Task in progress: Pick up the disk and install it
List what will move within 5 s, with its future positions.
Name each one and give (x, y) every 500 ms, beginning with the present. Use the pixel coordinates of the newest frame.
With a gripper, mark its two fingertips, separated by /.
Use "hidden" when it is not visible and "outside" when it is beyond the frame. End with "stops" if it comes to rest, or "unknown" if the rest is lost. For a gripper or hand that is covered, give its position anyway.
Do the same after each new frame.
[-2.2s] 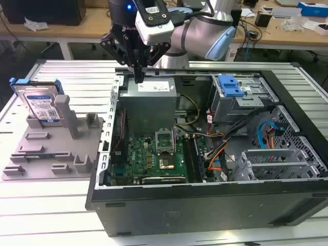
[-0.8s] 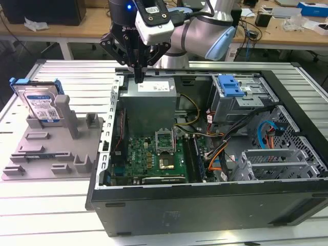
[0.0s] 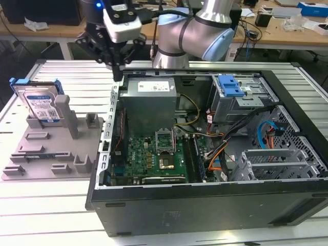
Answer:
gripper: (123, 82)/(123, 82) (109, 79)/(108, 79) (96, 77)/(96, 77) (85, 76)/(84, 76) (73, 76)/(73, 76) (63, 75)/(63, 75) (49, 74)/(49, 74) (43, 72)/(42, 72) stops

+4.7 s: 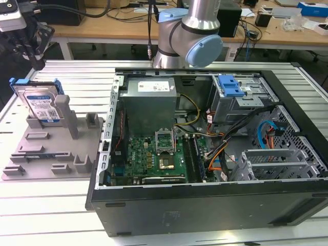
gripper: (41, 71)/(40, 71) (41, 71)/(40, 71) (40, 72)/(40, 72) (38, 72)/(38, 72) (38, 71)/(37, 71) (37, 69)/(36, 69) (40, 68)/(31, 70) (41, 68)/(27, 71) (41, 68)/(26, 71) (40, 67)/(23, 72) (40, 67)/(23, 73)

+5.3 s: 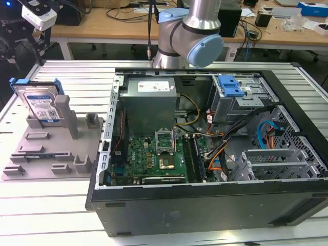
gripper: (40, 68)/(23, 73) (39, 68)/(22, 74) (38, 68)/(22, 75) (36, 68)/(21, 76) (35, 68)/(22, 77) (34, 69)/(22, 77) (34, 69)/(22, 78) (33, 70)/(23, 79) (32, 70)/(24, 80) (32, 70)/(24, 80) (36, 70)/(28, 80)

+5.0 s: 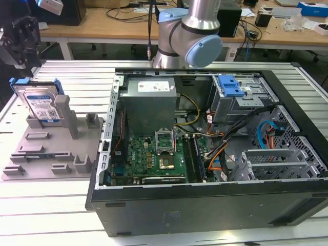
gripper: (36, 70)/(28, 80) (35, 70)/(28, 80) (34, 70)/(28, 79) (34, 71)/(28, 80) (30, 72)/(24, 82) (26, 74)/(20, 84) (27, 77)/(20, 86) (28, 78)/(22, 88) (28, 80)/(22, 89) (28, 81)/(22, 91) (29, 83)/(23, 92)

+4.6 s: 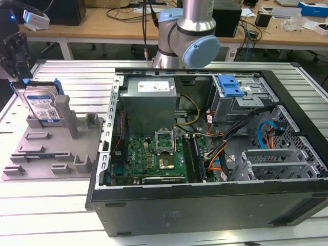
gripper: (28, 81)/(23, 91) (29, 83)/(24, 93) (30, 85)/(24, 95) (30, 86)/(25, 96) (31, 87)/(25, 97) (31, 88)/(26, 97) (32, 89)/(27, 98) (33, 90)/(27, 99) (33, 92)/(29, 99) stops

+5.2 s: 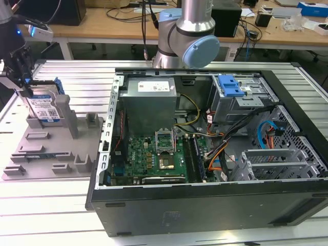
hard disk in blue caddy: (42, 103) (42, 103) (41, 99) (38, 94) (35, 86) (32, 79) (29, 71) (25, 60) (22, 52) (17, 38) (15, 33)
gripper: (33, 93)/(29, 99) (33, 93)/(29, 99) (32, 92)/(29, 99) (29, 86)/(25, 93) (24, 77)/(20, 83) (20, 68)/(15, 75) (14, 59)/(9, 65) (9, 48)/(3, 54) (3, 38)/outside outside outside

